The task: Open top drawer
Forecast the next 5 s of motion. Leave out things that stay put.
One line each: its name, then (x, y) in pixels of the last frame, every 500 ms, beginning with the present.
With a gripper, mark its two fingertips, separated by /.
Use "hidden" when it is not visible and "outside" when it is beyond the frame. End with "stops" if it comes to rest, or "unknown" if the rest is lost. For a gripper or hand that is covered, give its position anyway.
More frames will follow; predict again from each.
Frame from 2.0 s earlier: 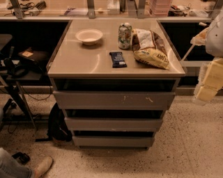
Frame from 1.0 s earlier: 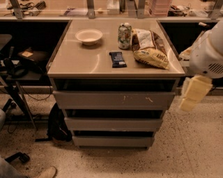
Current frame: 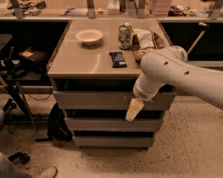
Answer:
gray top drawer: (114, 95) (114, 95) (114, 95) (114, 95) (114, 95) (114, 96) (114, 96) (114, 97) (114, 98) (114, 99) (114, 100)
robot gripper: (130, 121)/(128, 118) (128, 121)/(127, 118) (126, 121)/(125, 118) (126, 120)/(125, 116) (127, 114)/(127, 110) (128, 109)/(130, 103) (130, 105)/(131, 100) (130, 106)/(132, 101) (131, 106)/(132, 102) (131, 108)/(132, 104) (131, 110)/(132, 105)

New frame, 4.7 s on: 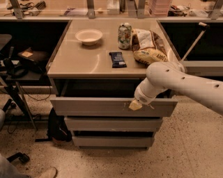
gray top drawer: (114, 99) (114, 100) (114, 102) (114, 103) (114, 105) (114, 107) (114, 109) (114, 110) (114, 111) (114, 113) (114, 114)
robot gripper: (131, 108)/(132, 104) (131, 111)/(132, 106) (131, 114)/(133, 108) (132, 117)/(133, 112) (132, 120)/(134, 115) (132, 123)/(134, 118) (132, 128)/(134, 122) (132, 131)/(134, 125) (132, 133)/(134, 128) (133, 136)/(135, 130) (133, 138)/(135, 132)

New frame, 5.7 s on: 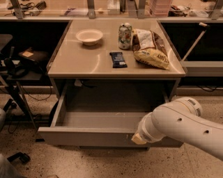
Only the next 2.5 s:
robot gripper: (133, 141)/(135, 135) (132, 144)/(134, 139) (132, 146)/(134, 140) (133, 146)/(135, 140) (133, 146)/(135, 140) (132, 147)/(136, 140)

